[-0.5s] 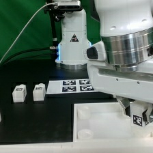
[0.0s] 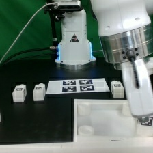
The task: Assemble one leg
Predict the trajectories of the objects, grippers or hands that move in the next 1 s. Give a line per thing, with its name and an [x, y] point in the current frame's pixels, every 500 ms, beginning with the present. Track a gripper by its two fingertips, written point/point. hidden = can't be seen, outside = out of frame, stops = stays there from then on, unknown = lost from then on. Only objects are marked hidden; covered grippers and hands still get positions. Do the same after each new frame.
white square tabletop: [115, 118] [114, 121] [114, 121]
gripper: [142, 112]/[143, 119] [141, 112]/[140, 119] [147, 98]/[145, 112]

